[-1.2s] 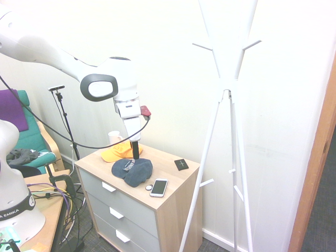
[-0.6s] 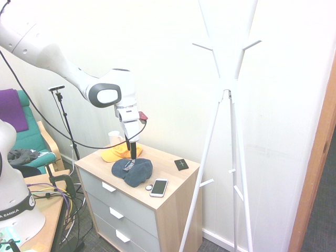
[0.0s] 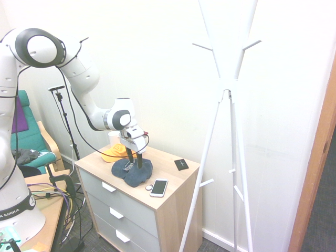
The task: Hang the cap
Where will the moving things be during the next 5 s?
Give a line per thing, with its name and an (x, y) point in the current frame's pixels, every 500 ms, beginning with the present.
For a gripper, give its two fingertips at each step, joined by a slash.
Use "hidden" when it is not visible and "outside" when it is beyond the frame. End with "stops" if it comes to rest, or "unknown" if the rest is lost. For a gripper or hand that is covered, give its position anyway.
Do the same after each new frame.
dark blue cap: (133, 172) (133, 172) (133, 172) (134, 172) (138, 172) (159, 147) (177, 100) (184, 76) (188, 70) (191, 65) (190, 67)
gripper: (140, 165)/(133, 161) (150, 165)/(142, 162) (150, 166)/(143, 163) (149, 166)/(145, 164) (149, 164)/(149, 164) (159, 131)/(159, 132) (175, 76)/(175, 77) (174, 21)/(174, 22) (183, 17)/(183, 19) (185, 41)/(185, 42) (185, 38)/(184, 44)

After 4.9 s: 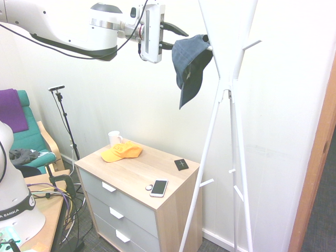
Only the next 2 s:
dark blue cap: (190, 67) (190, 70) (191, 74) (196, 79) (195, 78)
gripper: (185, 38)/(184, 44) (184, 33)/(182, 51) (183, 31)/(180, 56) (169, 12)/(163, 32) (164, 59)/(155, 62)

